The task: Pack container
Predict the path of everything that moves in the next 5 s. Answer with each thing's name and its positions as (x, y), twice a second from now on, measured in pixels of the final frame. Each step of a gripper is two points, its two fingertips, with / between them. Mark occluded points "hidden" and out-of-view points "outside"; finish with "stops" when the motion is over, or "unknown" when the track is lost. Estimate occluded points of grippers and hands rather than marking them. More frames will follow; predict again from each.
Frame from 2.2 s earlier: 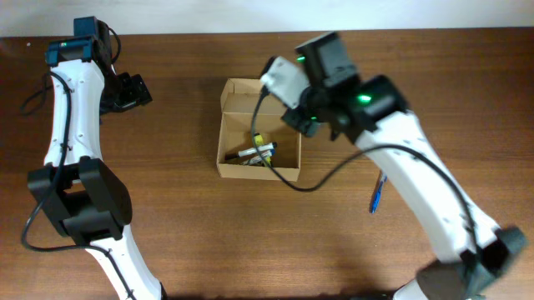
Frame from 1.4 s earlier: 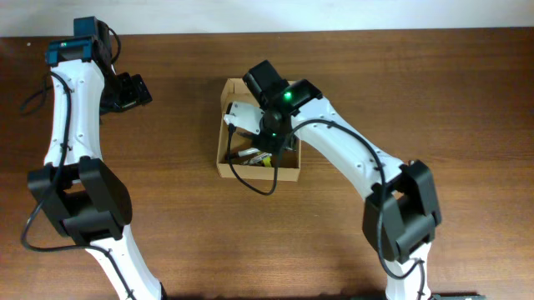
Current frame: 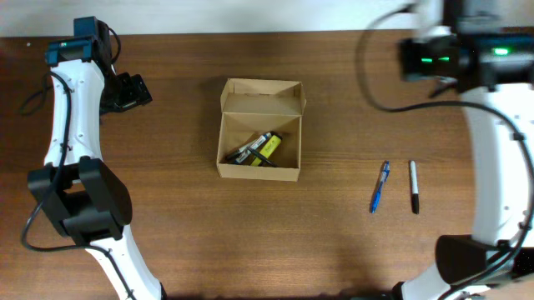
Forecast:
blue ballpoint pen: (380, 187) (380, 187) (380, 187) (380, 187) (338, 149) (292, 116) (266, 137) (262, 150) (256, 145) (253, 143) (250, 142)
robot's right gripper: (403, 61)/(427, 57) (386, 142)/(404, 145) (369, 178)/(388, 182) (380, 185)/(380, 185) (360, 117)/(360, 117) (277, 106)/(277, 106) (263, 137)/(263, 136) (259, 157)/(261, 143) (257, 110)/(274, 87) (388, 62)/(420, 55) (393, 144)/(418, 146)

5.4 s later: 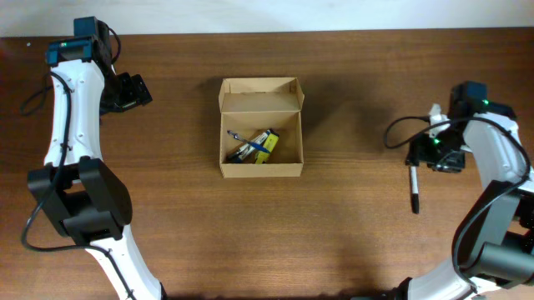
slim grey marker with black cap: (414, 187) (414, 187) (406, 172) (370, 150) (312, 148) (265, 147) stops
robot's left gripper: (105, 124)/(144, 106) (105, 124)/(144, 106) (105, 124)/(144, 106) (105, 124)/(144, 106) (105, 124)/(144, 106) (105, 124)/(144, 106) (105, 124)/(144, 106) (142, 103)/(155, 95) (186, 87)/(186, 87) (217, 110)/(217, 110) (222, 107)/(222, 107)
robot's right gripper: (408, 164)/(432, 168) (401, 186)/(421, 189) (411, 189)/(412, 189) (365, 105)/(365, 105) (267, 126)/(267, 126) (266, 150)/(266, 149) (265, 163)/(269, 145) (272, 87)/(272, 87) (342, 62)/(342, 62) (320, 103)/(320, 103) (303, 106)/(303, 106)

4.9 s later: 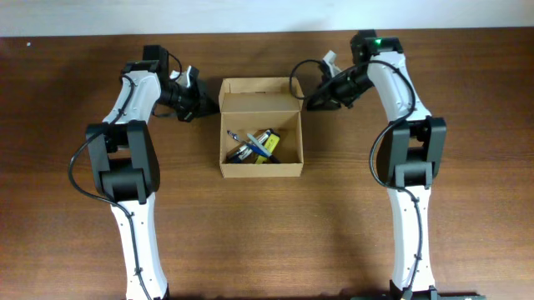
cardboard box: (261, 127) (261, 124) (263, 114) (275, 114) (269, 128) (271, 143) (272, 146) stops
blue ballpoint pen: (248, 144) (248, 144) (249, 142) (263, 142) (257, 147) hidden hidden hidden hidden hidden hidden
slim grey marker with black cap: (263, 148) (263, 148) (264, 148) (283, 146) (288, 142) hidden hidden hidden hidden hidden hidden
yellow highlighter: (267, 148) (267, 148) (268, 148) (284, 145) (279, 150) hidden hidden hidden hidden hidden hidden
white marker with black cap: (249, 144) (249, 144) (250, 142) (265, 143) (260, 147) hidden hidden hidden hidden hidden hidden
white marker with blue cap: (250, 149) (250, 149) (251, 148) (265, 148) (259, 154) hidden hidden hidden hidden hidden hidden
robot's left gripper: (221, 108)/(221, 108) (235, 105)/(235, 105) (240, 79)/(240, 79) (253, 59)/(253, 59) (252, 64)/(252, 64) (261, 91)/(261, 91) (278, 102)/(278, 102) (241, 142)/(241, 142) (240, 158)/(240, 158) (223, 149)/(223, 149) (136, 106)/(139, 105)
robot's right gripper: (306, 106)/(306, 106) (297, 100)/(297, 100) (295, 95)/(295, 95) (304, 80)/(304, 80) (299, 83)/(299, 83) (306, 92)/(306, 92) (319, 108)/(319, 108) (309, 116)/(309, 116) (301, 144)/(301, 144) (299, 130)/(299, 130) (350, 35)/(350, 35)

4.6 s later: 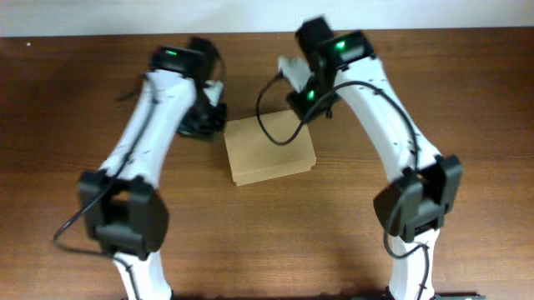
robot's left gripper: (209, 138)/(210, 137) (120, 107)/(123, 106) (52, 142)/(59, 139) (57, 191)/(65, 188) (63, 246)/(121, 221) (66, 238)/(123, 212) stops
robot's right gripper: (300, 111)/(300, 111) (378, 30)/(378, 30) (439, 35)/(439, 35) (496, 137)/(496, 137) (431, 202)/(486, 206) (427, 203)/(488, 206) (437, 193)/(501, 196) (426, 205)/(482, 214) (420, 171)/(472, 182) (407, 178)/(454, 188) (405, 179)/(452, 189)

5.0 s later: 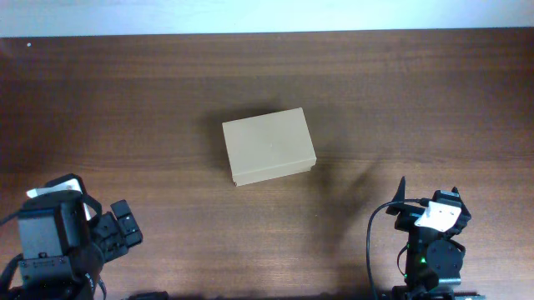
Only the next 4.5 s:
robot's left gripper: (68, 237)/(124, 212) (68, 237)/(124, 212) (60, 243)/(118, 216) outside/(48, 137) (77, 192)/(119, 165) (99, 207)/(138, 183) stops

